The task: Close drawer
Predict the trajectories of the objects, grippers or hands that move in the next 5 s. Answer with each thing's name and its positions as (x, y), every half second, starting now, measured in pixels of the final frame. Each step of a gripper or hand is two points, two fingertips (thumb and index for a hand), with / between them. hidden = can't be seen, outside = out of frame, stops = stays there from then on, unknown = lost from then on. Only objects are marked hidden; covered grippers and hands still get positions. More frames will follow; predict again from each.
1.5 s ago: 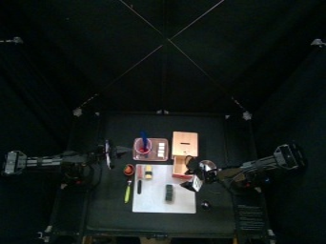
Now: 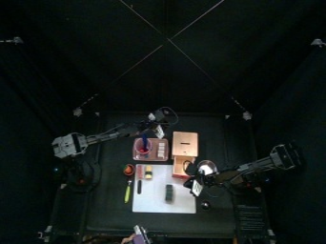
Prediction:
wooden drawer with red front: (183, 167) (183, 167) (183, 167) (183, 167) (183, 164) (184, 155) (184, 154) stops
human hand: (132, 241)/(135, 234) (135, 238)/(139, 231) (137, 236)/(142, 228) (138, 236)/(143, 229) (138, 237)/(143, 231) (138, 237)/(143, 231) (138, 240)/(143, 234) (139, 242)/(144, 237) (136, 239)/(141, 233) (133, 241)/(136, 237) outside
robot's left gripper: (172, 123)/(173, 126) (179, 124)/(180, 127) (180, 125)/(181, 128) (179, 126)/(180, 129) (179, 127)/(180, 129) (179, 127)/(180, 129) (178, 128)/(179, 130) (179, 130)/(180, 133) (177, 131)/(178, 133) (176, 122)/(178, 125) (170, 135)/(171, 139)
robot's right gripper: (185, 186)/(185, 186) (184, 189)/(184, 188) (181, 190)/(181, 190) (181, 184)/(181, 183) (182, 177)/(183, 177) (182, 166)/(182, 166) (184, 162)/(185, 162) (185, 160)/(185, 160) (184, 165)/(184, 164) (185, 168)/(185, 168) (187, 166)/(188, 166)

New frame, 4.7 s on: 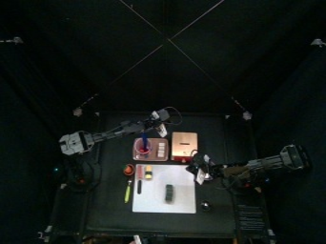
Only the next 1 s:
robot's left gripper: (174, 123)/(175, 125) (165, 141)/(166, 144) (148, 154)/(148, 157)

